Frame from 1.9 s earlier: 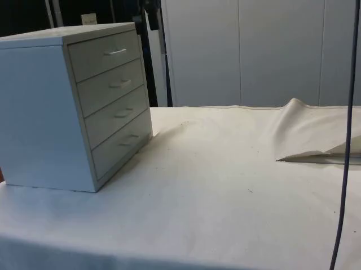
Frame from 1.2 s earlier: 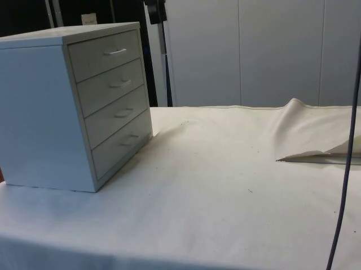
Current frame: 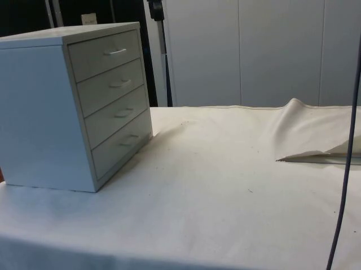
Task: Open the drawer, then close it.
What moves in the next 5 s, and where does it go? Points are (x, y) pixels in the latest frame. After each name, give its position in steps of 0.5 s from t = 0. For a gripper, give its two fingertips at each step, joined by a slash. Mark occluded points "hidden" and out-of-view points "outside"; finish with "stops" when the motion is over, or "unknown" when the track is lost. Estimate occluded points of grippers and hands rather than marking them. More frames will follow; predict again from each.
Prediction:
black two-finger gripper: (141, 20)/(159, 20) (138, 18)/(155, 21) (137, 18)/(154, 22) (136, 20)/(154, 24) (134, 27)/(152, 33) (130, 33)/(150, 40) (126, 37)/(149, 45) (123, 40)/(149, 50) (121, 43)/(148, 54) (122, 44)/(150, 56) (125, 41)/(156, 53)

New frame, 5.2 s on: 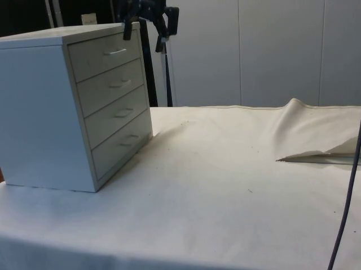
white drawer with handle: (77, 53) (77, 53) (77, 53) (77, 53) (79, 54) (83, 56) (85, 53) (89, 54) (98, 54) (106, 55) (114, 56)
black two-finger gripper: (126, 40)/(159, 52) (126, 44)/(159, 56) (124, 45)/(158, 58) (120, 47)/(154, 61) (122, 50)/(145, 61) (129, 54)/(134, 59) (129, 49)/(134, 53) (136, 49)/(140, 53) (144, 50)/(149, 54) (153, 51)/(157, 55) (163, 53)/(167, 56)

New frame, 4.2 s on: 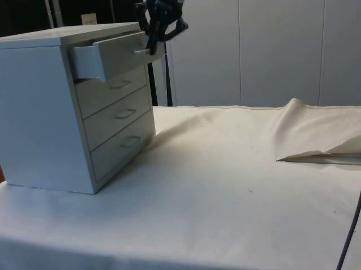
white drawer with handle: (101, 54) (109, 55) (117, 56) (125, 57) (133, 58) (136, 57) (139, 56) (139, 64) (139, 70) stops
black two-finger gripper: (148, 51)/(152, 55) (157, 52)/(161, 56) (166, 53)/(171, 57) (176, 54)/(180, 58) (185, 56)/(189, 60) (189, 54)/(194, 58) (193, 53)/(198, 57) (190, 50)/(205, 58) (186, 45)/(217, 61) (189, 52)/(229, 71) (197, 68)/(239, 86)

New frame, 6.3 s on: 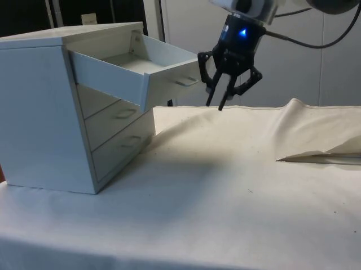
white drawer with handle: (139, 70) (139, 70) (139, 70) (139, 70) (139, 70) (138, 68) (134, 64) (130, 61) (127, 58) (125, 57) (123, 55)
black two-finger gripper: (207, 106)/(220, 110) (204, 99)/(212, 102) (202, 92)/(206, 94) (201, 88)/(205, 89) (199, 84)/(203, 85) (197, 79)/(200, 81) (192, 72)/(195, 73) (188, 66)/(191, 67) (185, 59)/(187, 61) (182, 55)/(185, 57) (179, 53)/(182, 55)

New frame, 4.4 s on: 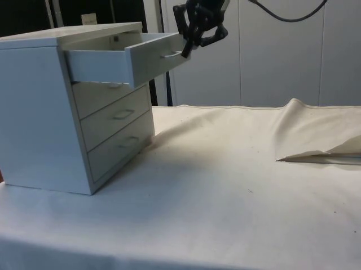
white drawer with handle: (125, 57) (123, 56) (121, 55) (113, 55) (104, 55) (95, 55) (85, 55) (76, 54) stops
black two-finger gripper: (183, 56)/(186, 57) (180, 53)/(182, 55) (177, 51)/(179, 53) (169, 52)/(171, 53) (160, 52)/(162, 54) (149, 52)/(151, 54) (139, 52)/(141, 54) (129, 52)/(132, 54) (137, 52)/(140, 54) (151, 53)/(153, 55) (152, 50)/(160, 58)

